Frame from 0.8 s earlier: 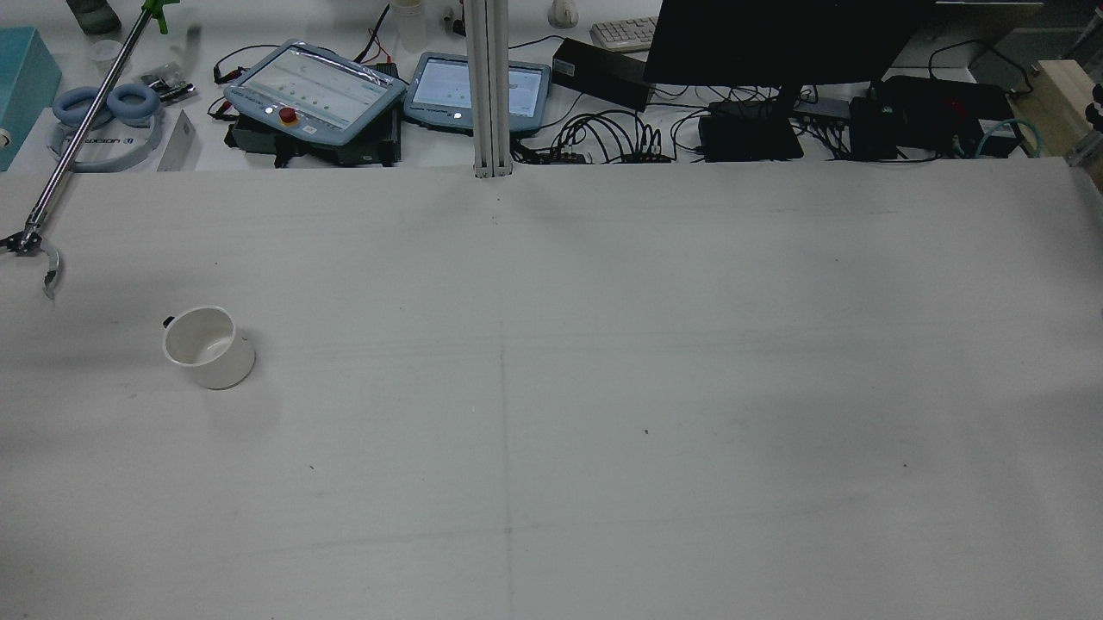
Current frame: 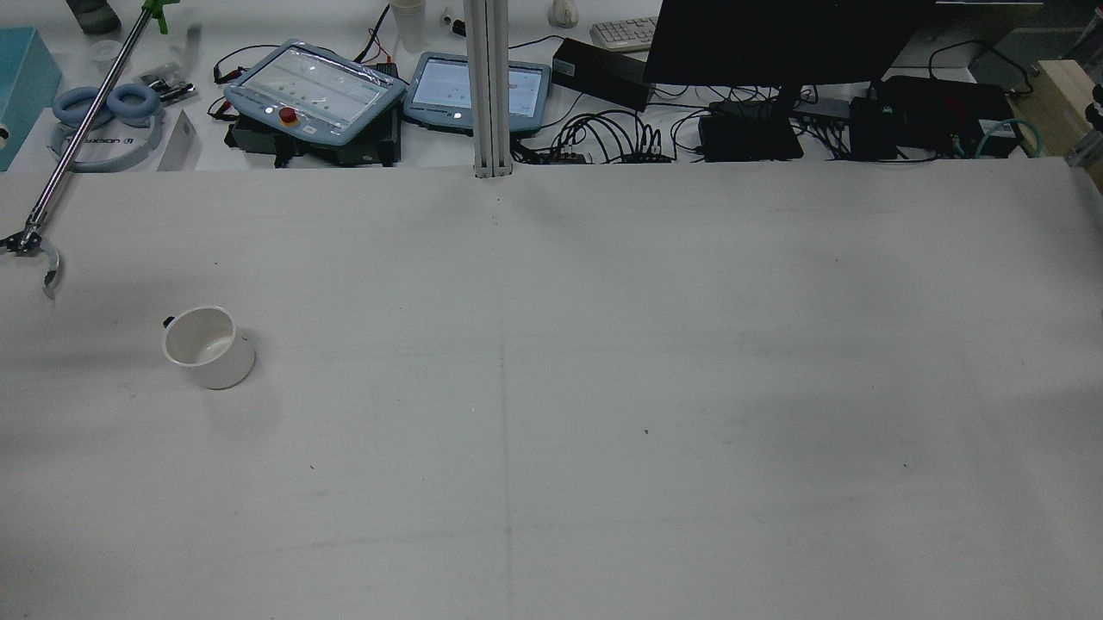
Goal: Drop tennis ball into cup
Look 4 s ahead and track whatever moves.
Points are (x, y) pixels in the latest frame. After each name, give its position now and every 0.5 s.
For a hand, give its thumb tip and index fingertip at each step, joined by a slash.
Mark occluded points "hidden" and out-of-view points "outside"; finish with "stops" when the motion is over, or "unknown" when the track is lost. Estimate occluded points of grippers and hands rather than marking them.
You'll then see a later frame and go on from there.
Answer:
yellow tennis ball: hidden hidden (9, 201) (39, 228) (72, 257) (131, 283) (180, 290) (203, 320) (211, 345)
five-fingered robot hand: outside (0, 255)/(24, 100) (37, 281)/(68, 122) (72, 306)/(103, 154) (105, 329)/(136, 188) (161, 353)/(195, 218) (206, 358)/(242, 227) (209, 355)/(244, 223) (151, 320)/(186, 184)

